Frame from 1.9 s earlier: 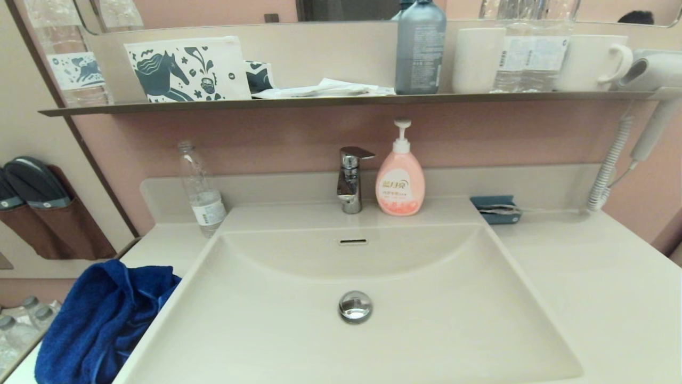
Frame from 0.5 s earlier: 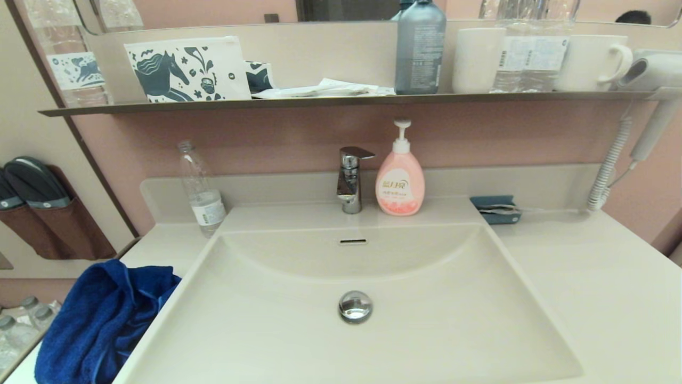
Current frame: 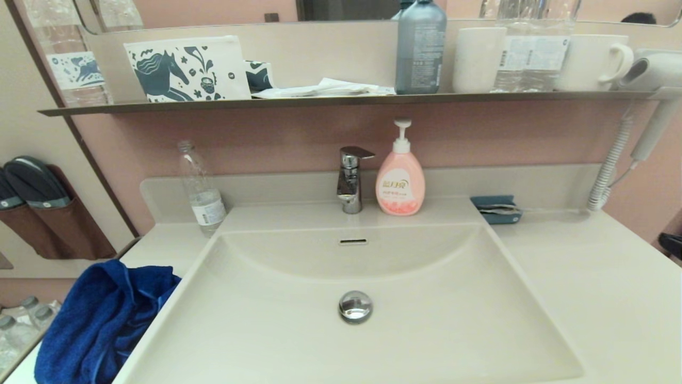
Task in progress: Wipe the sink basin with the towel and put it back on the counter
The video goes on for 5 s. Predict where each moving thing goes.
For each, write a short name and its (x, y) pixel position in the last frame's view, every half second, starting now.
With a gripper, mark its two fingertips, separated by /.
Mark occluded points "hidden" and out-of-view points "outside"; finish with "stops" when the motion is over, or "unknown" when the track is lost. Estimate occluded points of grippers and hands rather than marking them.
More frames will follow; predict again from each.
robot's right gripper: (651, 238)/(652, 238) (502, 202)/(503, 202) (419, 166)/(420, 166) (375, 166)/(376, 166) (362, 158)/(363, 157) (361, 140)/(362, 140) (360, 145)/(361, 145) (353, 128)/(354, 128) (366, 112)/(367, 111) (368, 131)/(369, 131) (372, 147)/(372, 146)

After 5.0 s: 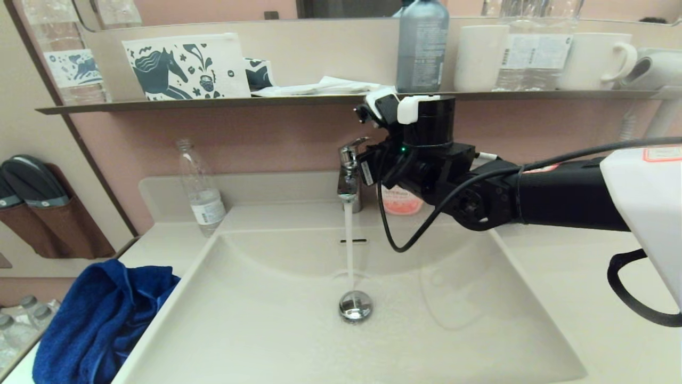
robot's right gripper: (372, 147)/(372, 146) (371, 134)/(372, 134) (359, 125)/(360, 125) (362, 134)/(363, 134) (365, 143)/(366, 142) (372, 154)/(373, 153) (377, 148)/(378, 147) (402, 161)/(403, 160) (460, 175)/(461, 175) (603, 195)/(605, 195) outside

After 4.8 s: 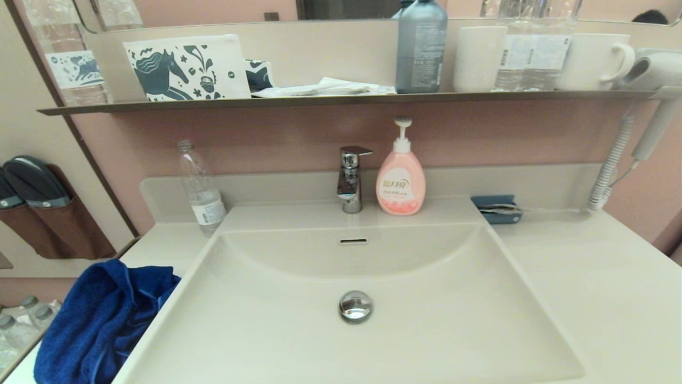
robot's left gripper: outside outside outside outside outside outside outside outside outside (22, 379)/(24, 379) (57, 331)/(59, 331)

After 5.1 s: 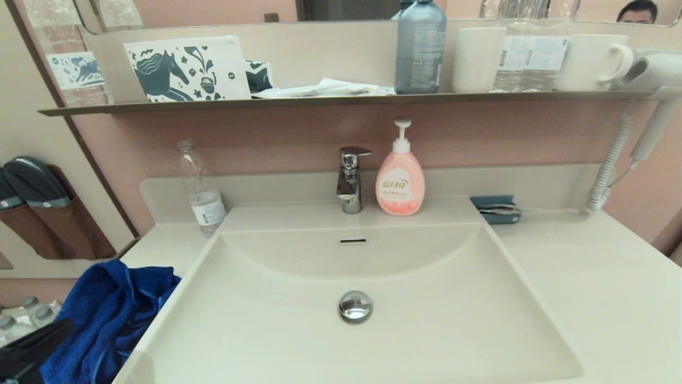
blue towel: (103, 323) (103, 323) (103, 323) (103, 323) (103, 323) (103, 323) (105, 322) (97, 315) (80, 300) (80, 284) (154, 269)
robot's left gripper: (67, 324)/(69, 324) (66, 313)/(103, 315) (52, 310)/(114, 309) (46, 305)/(111, 305) (74, 300)/(130, 300) (88, 301)/(140, 301) (100, 302)/(129, 301) (97, 289)/(99, 289) (58, 246)/(60, 245) (65, 209)/(67, 208) (139, 184)/(142, 184)

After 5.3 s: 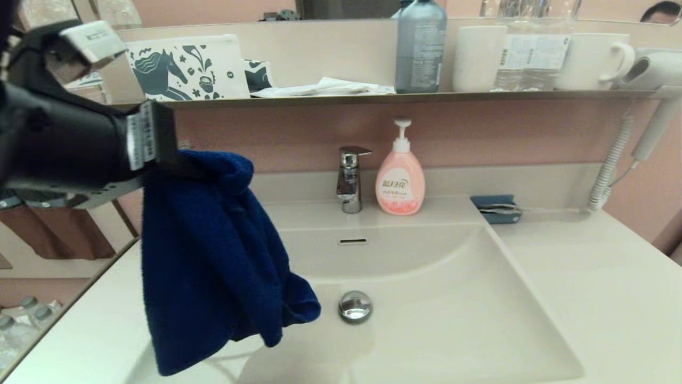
blue towel: (218, 262) (311, 284) (364, 324) (373, 344) (379, 357) (364, 355) (334, 348) (288, 344) (261, 316) (263, 291) (282, 287)
robot's left gripper: (208, 177)/(211, 176) (318, 218)/(321, 217) (369, 248)/(372, 248) (394, 284)/(396, 284) (409, 328)/(410, 328) (385, 348)/(387, 348) (340, 355)/(342, 355) (290, 355)/(292, 356) (263, 321)/(264, 322) (260, 288)/(261, 288) (295, 285)/(296, 285)

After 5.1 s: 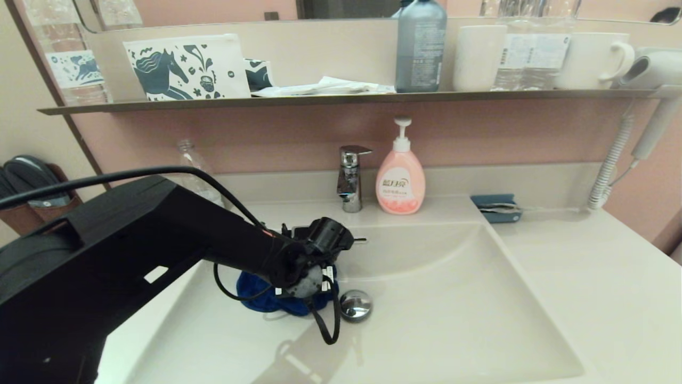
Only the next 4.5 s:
blue towel: (287, 286) (304, 289) (323, 298) (336, 310) (334, 318) (325, 322) (318, 304) (324, 291) (340, 290) (362, 292)
robot's left gripper: (305, 283)/(306, 282) (341, 275)/(342, 275) (371, 284)/(373, 284) (378, 308)/(380, 308) (350, 344)/(351, 345) (302, 364)/(304, 364) (267, 321)/(269, 321) (270, 283)/(272, 283) (306, 284)/(307, 284) (342, 277)/(343, 277)

